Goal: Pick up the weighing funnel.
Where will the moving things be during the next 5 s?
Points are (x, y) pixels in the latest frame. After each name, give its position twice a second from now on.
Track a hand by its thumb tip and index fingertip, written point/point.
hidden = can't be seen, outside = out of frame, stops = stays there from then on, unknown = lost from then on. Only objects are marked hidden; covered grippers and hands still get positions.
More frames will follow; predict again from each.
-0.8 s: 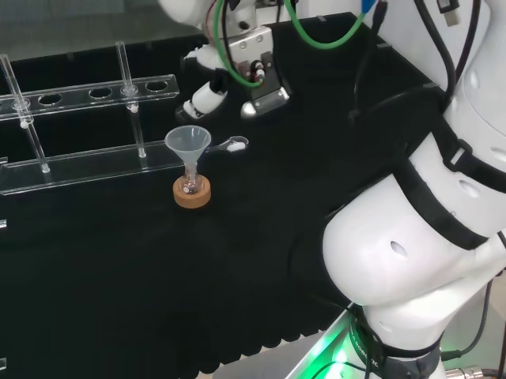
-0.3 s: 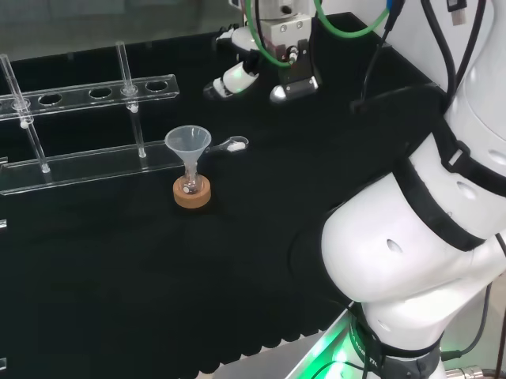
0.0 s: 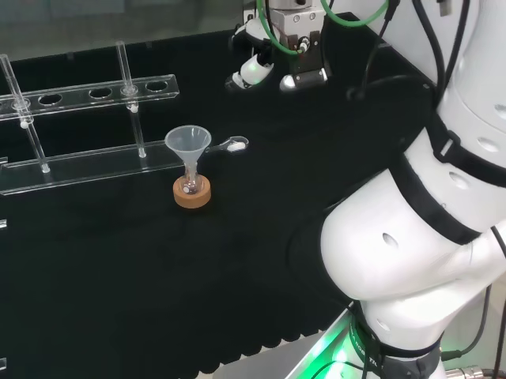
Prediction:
white robot hand: (229, 84)/(232, 45) (242, 103)/(243, 69) (237, 124)/(238, 89) (232, 146)/(233, 110) (232, 151)/(231, 118) (232, 152)/(231, 124) (233, 153)/(231, 129) (233, 154)/(232, 133) (234, 154)/(233, 135) stops

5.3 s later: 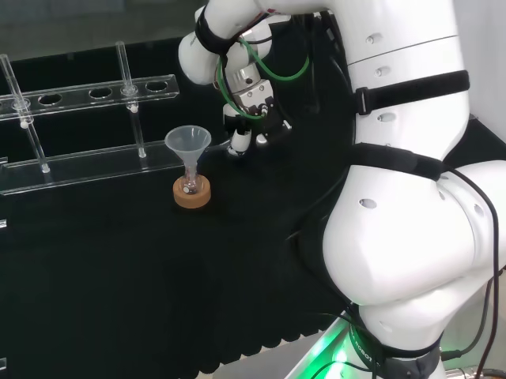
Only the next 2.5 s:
clear glass weighing funnel with white powder: (230, 145) (231, 145) (233, 145) (237, 135) (244, 118) (251, 102)
white robot hand: (232, 156)/(232, 138) (233, 156)/(234, 139) (235, 156)/(236, 139) (240, 147)/(240, 129) (246, 131)/(247, 113) (253, 114)/(253, 96)

